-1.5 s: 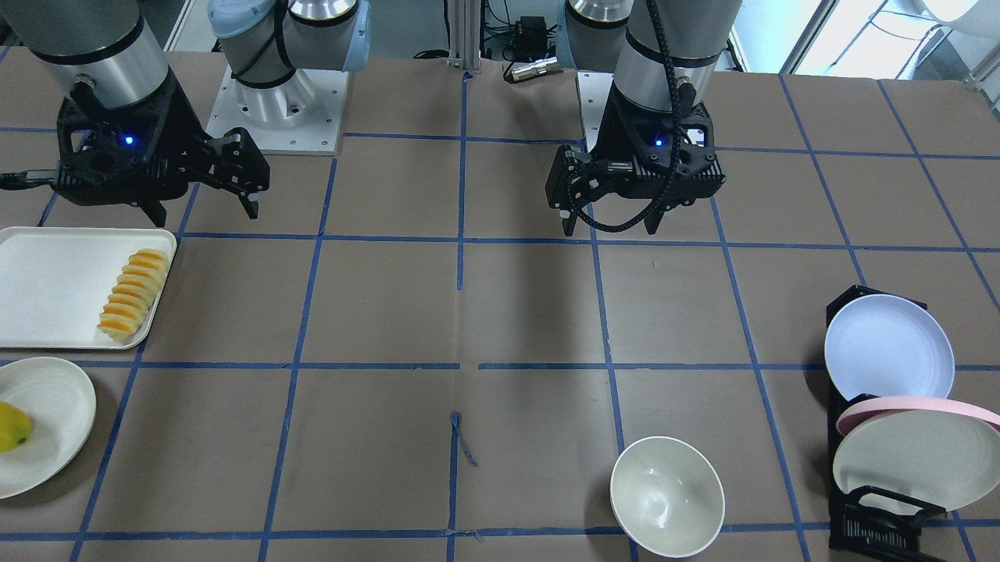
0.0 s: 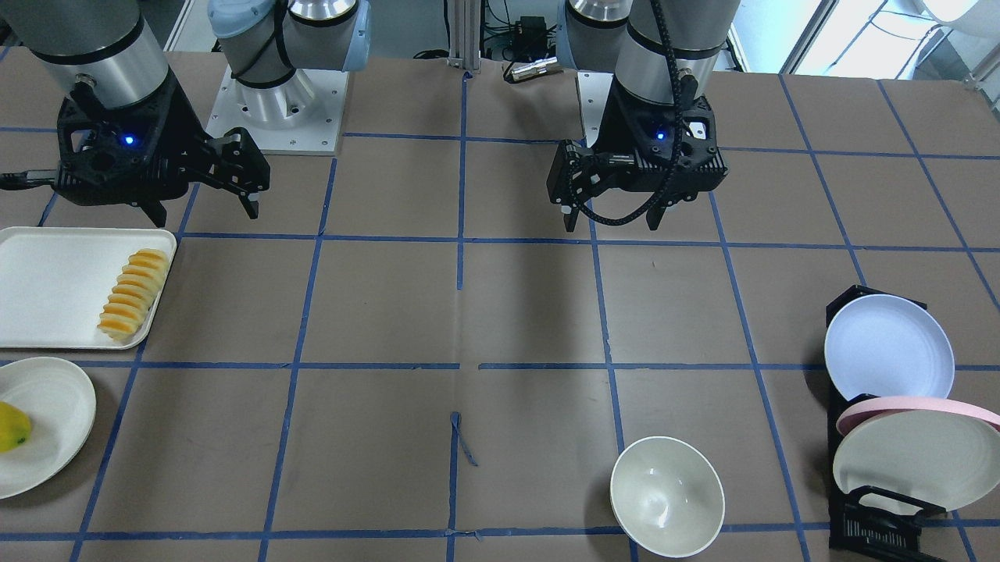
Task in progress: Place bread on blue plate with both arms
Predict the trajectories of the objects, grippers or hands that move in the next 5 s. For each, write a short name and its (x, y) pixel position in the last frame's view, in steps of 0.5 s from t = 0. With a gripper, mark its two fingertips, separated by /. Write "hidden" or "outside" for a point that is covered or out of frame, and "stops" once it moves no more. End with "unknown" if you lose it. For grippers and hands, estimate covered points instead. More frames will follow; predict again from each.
robot's left gripper: (646, 225)/(571, 227) (648, 219)/(573, 221) (648, 216)/(573, 218) (648, 216)/(573, 218) (655, 212)/(580, 216) (656, 212)/(581, 216) (681, 220)/(607, 227) (832, 234)/(772, 260) (957, 236)/(920, 272) (967, 273)/(934, 304) (976, 283)/(944, 315)

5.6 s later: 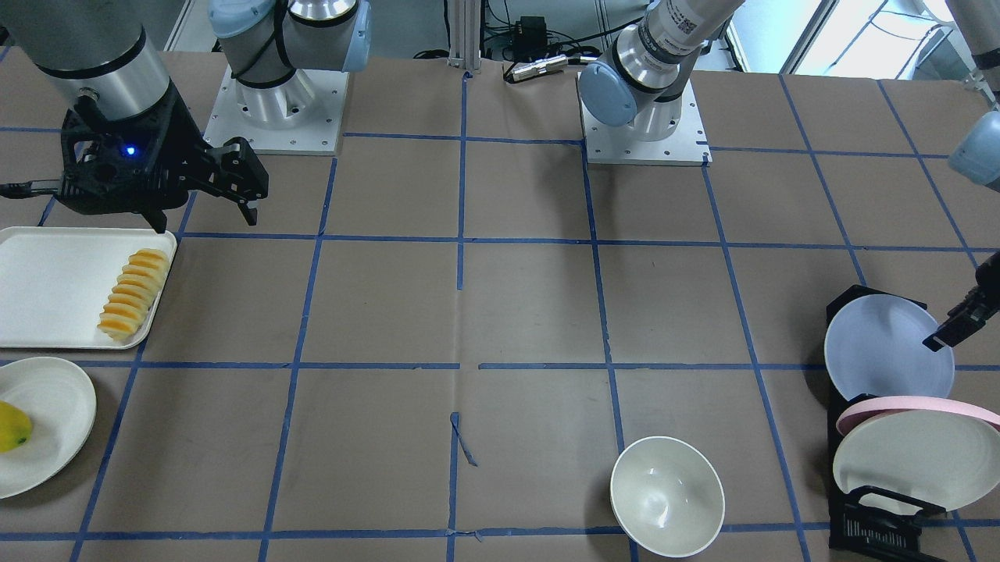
blue plate: (889, 350) (889, 350) (889, 350) (889, 346) (889, 342) (899, 316) (873, 291) (734, 299) (596, 306) (485, 330) (454, 340)
robot's left gripper: (956, 318)/(931, 346) (945, 326)/(926, 348) (940, 327)/(925, 343) (934, 331)/(927, 338) (932, 318)/(932, 318) (951, 296)/(951, 296) (955, 237)/(955, 237) (858, 239)/(858, 239) (679, 294)/(679, 294) (537, 331)/(537, 331) (518, 346)/(507, 345)
robot's right gripper: (250, 220)/(167, 227) (250, 221)/(168, 228) (251, 221)/(168, 228) (251, 221)/(168, 228) (250, 221)/(168, 228) (249, 221)/(167, 228) (243, 220)/(160, 226) (231, 224)/(147, 229) (154, 231)/(71, 230) (161, 253)/(95, 251) (157, 276)/(101, 269)

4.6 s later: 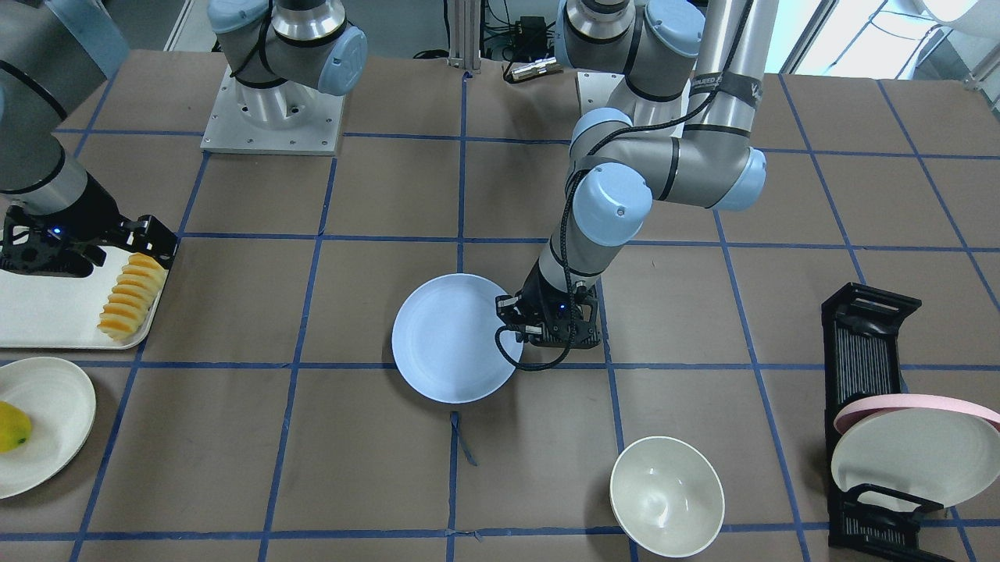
ridged yellow bread: (133, 293) (133, 293) (133, 293) (134, 293) (129, 288) (160, 285) (259, 290) (398, 328) (425, 339) (440, 347) (444, 350)
robot's left gripper: (523, 335)/(523, 335) (522, 348)/(502, 346) (550, 331)/(489, 327) (614, 229)/(541, 230) (657, 186)/(580, 191) (676, 184)/(598, 192) (675, 193)/(599, 202) (688, 210)/(612, 213) (693, 217)/(617, 219) stops
robot's right gripper: (167, 262)/(104, 259) (155, 283)/(99, 276) (164, 303)/(112, 296) (157, 304)/(124, 300) (134, 301)/(125, 300) (144, 286)/(136, 285) (261, 296)/(254, 296) (401, 331)/(394, 331) (460, 350)/(454, 349) (449, 354)/(418, 350) (440, 354)/(380, 344)

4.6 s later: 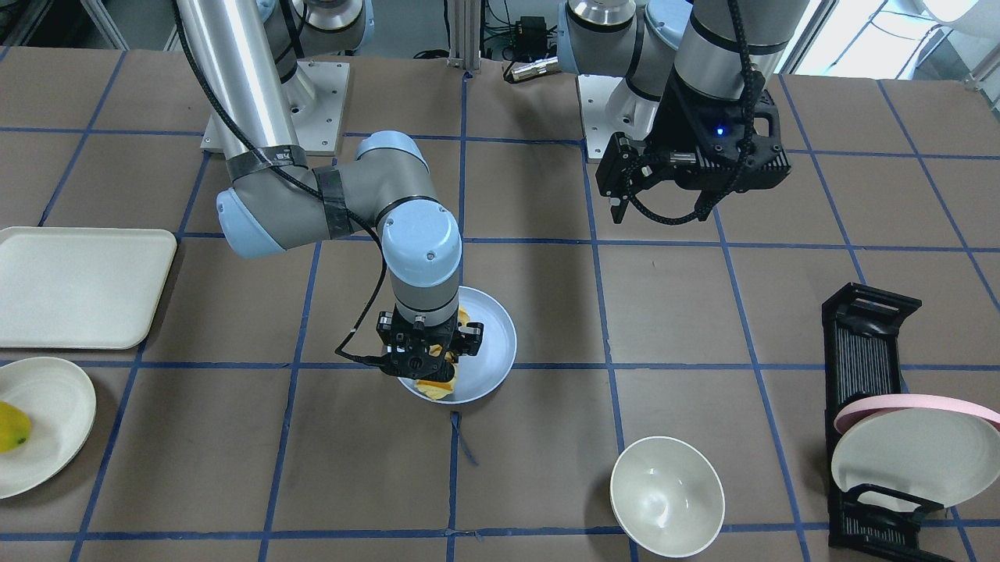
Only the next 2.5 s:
robot's right gripper: (451, 355)/(412, 350) (415, 350)/(351, 339) (297, 258)/(218, 250) (257, 245)/(173, 241) (265, 252)/(182, 251) (268, 251)/(186, 250)

